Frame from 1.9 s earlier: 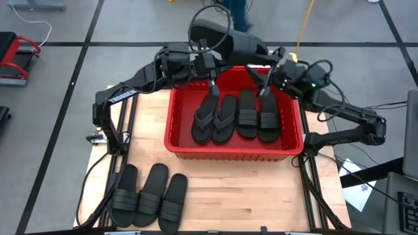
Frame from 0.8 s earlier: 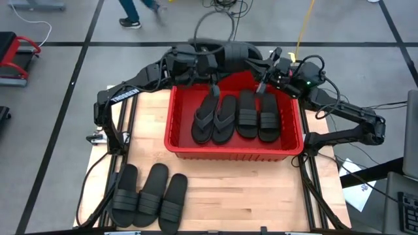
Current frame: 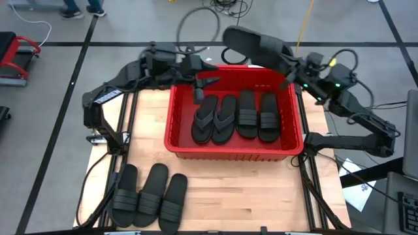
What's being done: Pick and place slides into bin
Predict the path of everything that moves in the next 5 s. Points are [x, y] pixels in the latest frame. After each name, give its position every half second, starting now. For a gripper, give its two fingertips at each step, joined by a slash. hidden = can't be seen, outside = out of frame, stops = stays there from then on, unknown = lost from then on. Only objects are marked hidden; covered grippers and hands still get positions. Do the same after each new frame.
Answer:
black slide sandal: [259, 48] [288, 51] [285, 68] [280, 76] [274, 84] [263, 74] [263, 69] [262, 66] [260, 65] [257, 64] [255, 63]
robot's left gripper: [217, 68]/[219, 78] [184, 46]/[189, 56] [169, 32]/[174, 42] [167, 29]/[172, 38] [167, 29]/[173, 39] [194, 58]/[193, 68] [235, 74]/[233, 86] [252, 79]/[250, 93] [254, 78]/[253, 91] [247, 70]/[246, 84] [249, 78]/[248, 92]
robot's right gripper: [279, 54]/[279, 54] [301, 57]/[301, 57] [294, 74]/[294, 74] [281, 89]/[281, 89] [282, 89]/[282, 89] [283, 83]/[283, 83] [287, 82]/[287, 82] [285, 82]/[285, 82] [272, 85]/[272, 85] [279, 82]/[279, 82] [272, 84]/[272, 84]

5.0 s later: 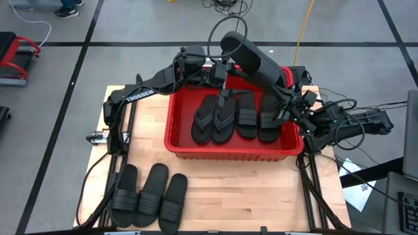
black slide sandal: [255, 63] [252, 61] [245, 64] [236, 76] [235, 82] [234, 88] [233, 93] [233, 94] [233, 94] [233, 95] [240, 96]
robot's left gripper: [249, 78]/[248, 92] [250, 85]/[250, 87] [241, 81]/[241, 81] [231, 92]/[231, 92] [226, 99]/[226, 99] [224, 103]/[224, 103] [226, 107]/[226, 107] [228, 106]/[228, 106] [226, 105]/[226, 105] [227, 105]/[227, 105] [227, 86]/[224, 95]
robot's right gripper: [272, 84]/[272, 84] [269, 84]/[269, 83] [267, 86]/[268, 84] [263, 94]/[267, 86] [267, 98]/[269, 90] [247, 101]/[246, 92] [242, 102]/[240, 93] [240, 107]/[238, 98] [237, 110]/[234, 104] [239, 110]/[239, 110] [245, 110]/[245, 110]

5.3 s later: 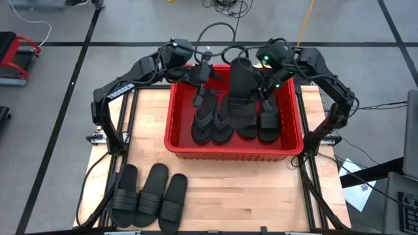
black slide sandal: [242, 94] [247, 94] [266, 105] [270, 112] [269, 114] [268, 117] [270, 117] [273, 115] stops
red plastic bin: [233, 112] [233, 112] [233, 112] [233, 112] [233, 112] [233, 112] [236, 112] [241, 113] stops
robot's left gripper: [224, 81]/[222, 92] [222, 80]/[221, 89] [221, 76]/[220, 85] [221, 76]/[220, 85] [221, 75]/[220, 83] [220, 74]/[220, 82] [220, 74]/[220, 82] [220, 74]/[220, 82] [220, 75]/[220, 84] [210, 95]/[209, 99] [198, 93]/[198, 93]
robot's right gripper: [245, 103]/[245, 103] [247, 103]/[247, 103] [267, 114]/[267, 114] [270, 118]/[270, 118] [268, 117]/[268, 117] [268, 122]/[268, 122] [274, 119]/[274, 119] [276, 114]/[277, 111] [276, 107]/[277, 103] [272, 93]/[274, 88] [270, 86]/[270, 86]

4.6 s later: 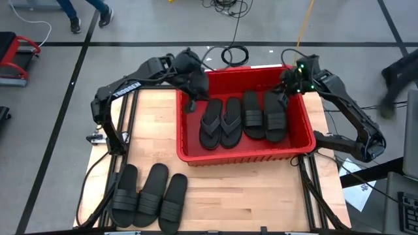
black slide sandal: [275, 117] [275, 117] [275, 117] [272, 116] [270, 116] [267, 116] stops
red plastic bin: [243, 114] [243, 114] [243, 114] [240, 113] [237, 113] [233, 112] stops
robot's left gripper: [209, 99]/[208, 100] [195, 89]/[195, 89] [189, 83]/[189, 83] [185, 78]/[185, 79] [183, 76]/[183, 76] [183, 76]/[183, 76] [190, 71]/[190, 71] [165, 92]/[165, 92] [186, 124]/[186, 124] [182, 175]/[182, 175] [171, 190]/[171, 190]
robot's right gripper: [271, 90]/[272, 88] [268, 85]/[268, 85] [266, 84]/[266, 84] [266, 84]/[266, 84] [266, 84]/[266, 84] [266, 84]/[266, 84] [264, 81]/[264, 81] [273, 89]/[273, 89] [271, 92]/[271, 92] [279, 115]/[279, 115] [278, 120]/[278, 120]

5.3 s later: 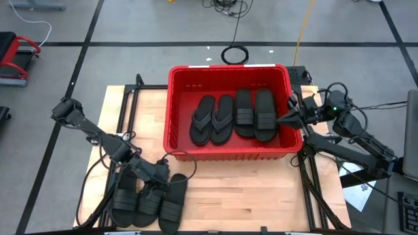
black slide sandal: [173, 204] [173, 204] [173, 204] [173, 204] [173, 204] [173, 204] [173, 206] [171, 212] [177, 170] [190, 125] [208, 96]
robot's left gripper: [169, 192]/[169, 192] [175, 184]/[174, 186] [176, 182]/[175, 185] [177, 180]/[176, 183] [171, 200]/[170, 203] [170, 203]/[165, 214] [169, 213]/[164, 220] [165, 223]/[164, 223] [163, 198]/[163, 198] [187, 130]/[187, 130] [200, 110]/[200, 110]
robot's right gripper: [277, 120]/[277, 120] [262, 106]/[262, 106] [261, 125]/[261, 125] [270, 134]/[270, 134] [273, 135]/[273, 135] [273, 136]/[273, 136] [273, 136]/[273, 136] [273, 136]/[273, 136] [273, 136]/[273, 136] [273, 135]/[273, 135] [270, 126]/[270, 126]

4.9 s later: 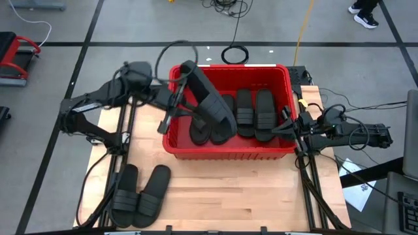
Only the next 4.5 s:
black slide sandal: [209, 100] [205, 84] [223, 82] [237, 96] [236, 102] [241, 107] [242, 109] [244, 111] stops
robot's left gripper: [200, 113]/[200, 113] [194, 95]/[194, 95] [216, 90]/[216, 90] [230, 103]/[230, 103] [228, 109]/[228, 109] [232, 115]/[232, 115] [237, 115]/[237, 115] [237, 120]/[237, 120] stops
robot's right gripper: [272, 131]/[272, 131] [271, 110]/[271, 110] [275, 101]/[275, 101] stops

